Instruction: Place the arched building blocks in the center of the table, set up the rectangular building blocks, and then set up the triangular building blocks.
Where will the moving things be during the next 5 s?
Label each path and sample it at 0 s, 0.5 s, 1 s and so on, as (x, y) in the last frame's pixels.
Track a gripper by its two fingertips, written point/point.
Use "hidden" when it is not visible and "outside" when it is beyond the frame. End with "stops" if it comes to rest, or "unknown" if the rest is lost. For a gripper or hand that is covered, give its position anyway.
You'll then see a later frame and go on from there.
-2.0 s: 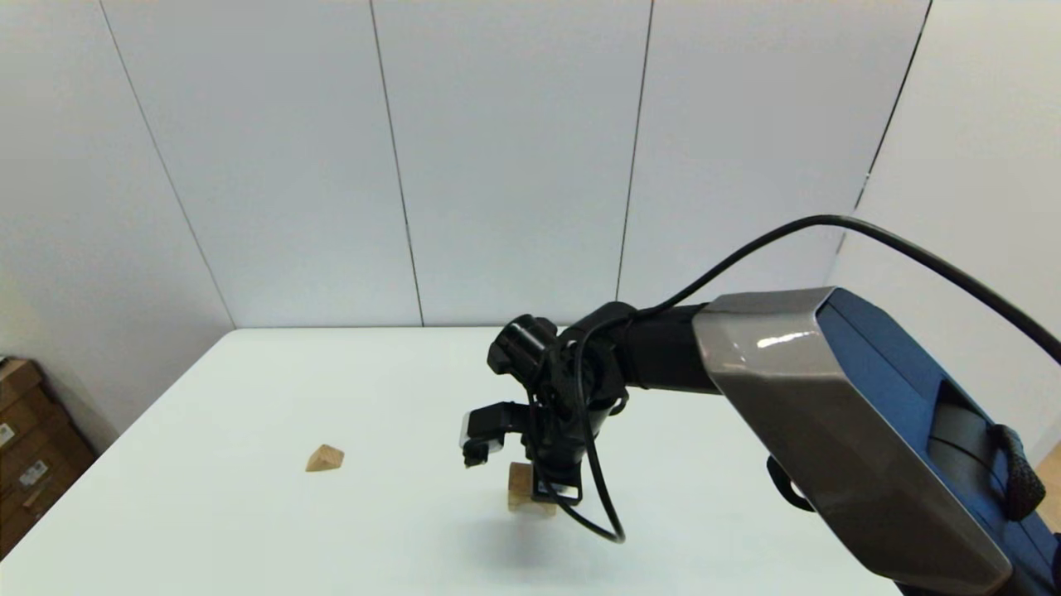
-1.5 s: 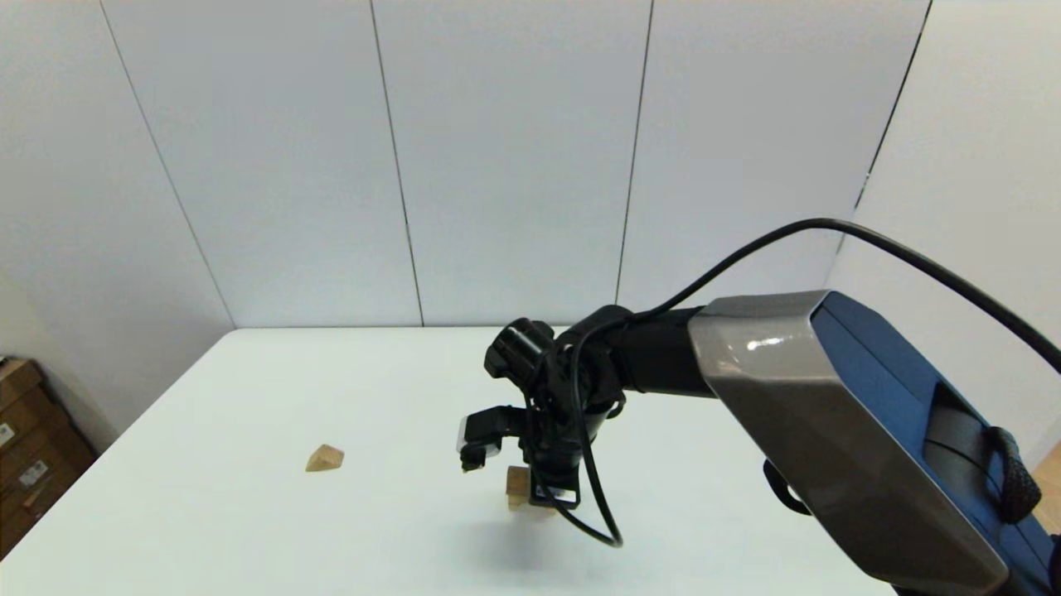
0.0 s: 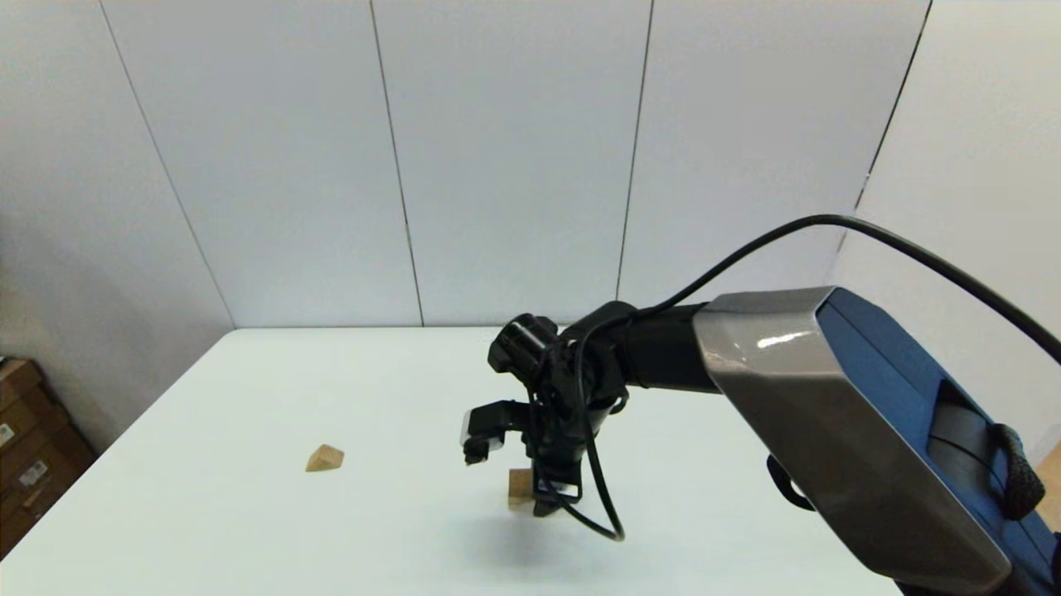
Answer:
robot's right gripper: (543, 508)/(544, 450) (569, 434)/(582, 370) (654, 331)/(698, 281) (801, 283)/(874, 246) (1005, 380)/outside outside outside outside outside outside outside

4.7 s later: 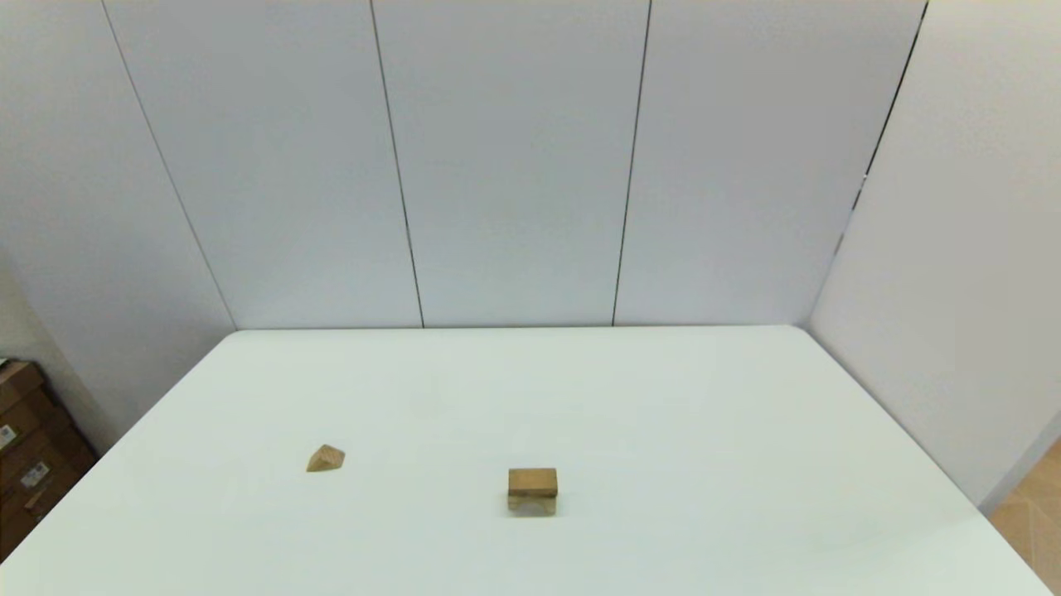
robot's left gripper: outside outside outside outside outside outside outside (5, 409)/(125, 434) (160, 368)/(227, 406) (233, 377)/(257, 426) (291, 397)/(282, 453)

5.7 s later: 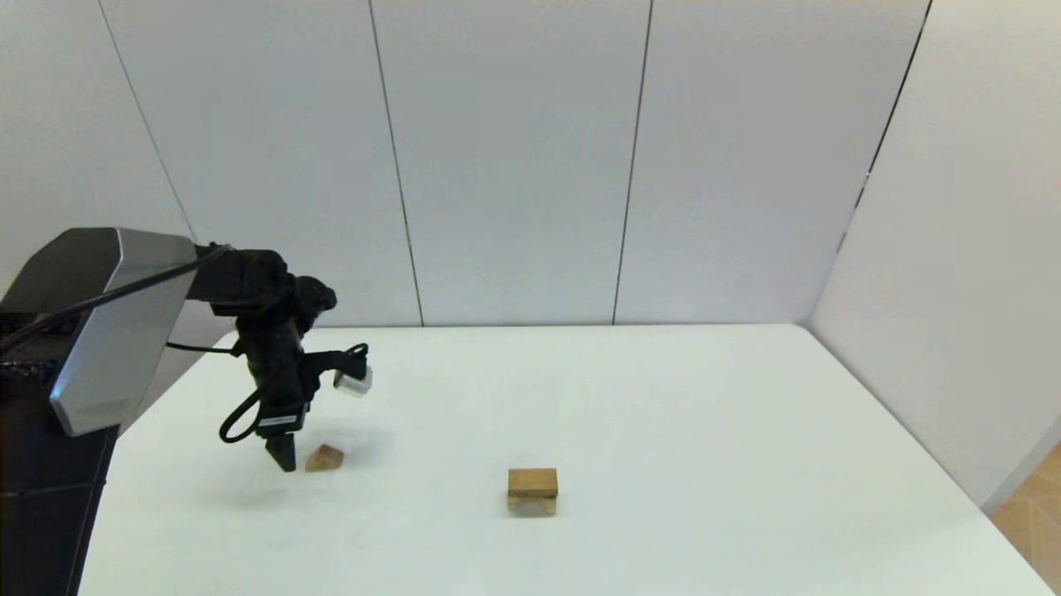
triangular wooden block: (325, 459) (325, 459) (325, 459) (325, 459) (333, 452) (381, 417) (469, 406) (537, 442) (535, 458) (526, 465) (525, 470)
robot's left gripper: (304, 413)/(293, 468) (322, 423)/(309, 477) (327, 428)/(314, 481) (324, 441)/(317, 468) (322, 447)/(320, 457) (365, 408)/(364, 419) (457, 398)/(458, 410) (531, 436)/(531, 450) (523, 443)/(522, 458) (518, 455)/(517, 470) (515, 464)/(513, 479)

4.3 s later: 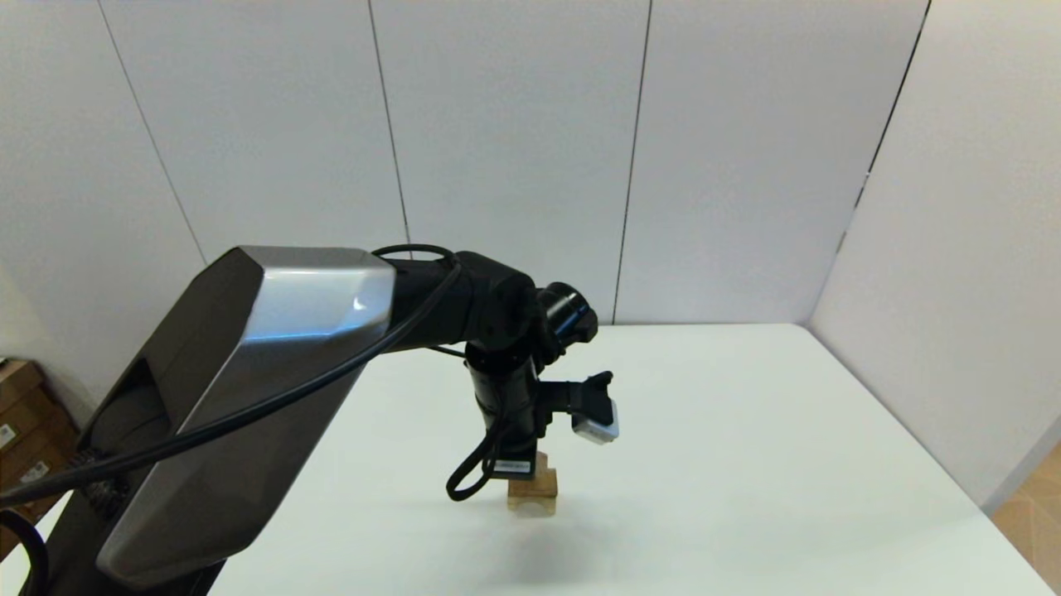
robot's left gripper: (518, 452)/(517, 466) (515, 462)/(513, 477) (520, 468)/(518, 483) (520, 465)/(518, 480) (525, 462)/(523, 477) (524, 464)/(523, 479) (520, 461)/(519, 476) (521, 462)/(520, 476) (524, 465)/(523, 480) (523, 465)/(522, 480) (525, 443)/(522, 497)

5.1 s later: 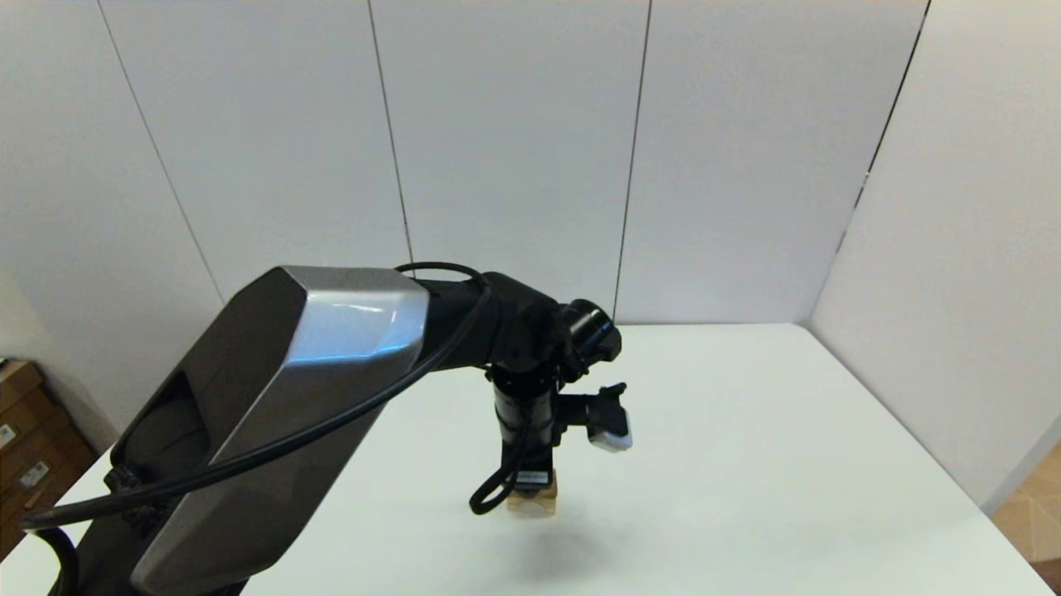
robot's left gripper: (524, 437)/(523, 493) (450, 327)/(474, 391) (187, 205)/(264, 269) outside outside outside/(2, 526) outside/(33, 544) outside/(69, 580) outside outside outside

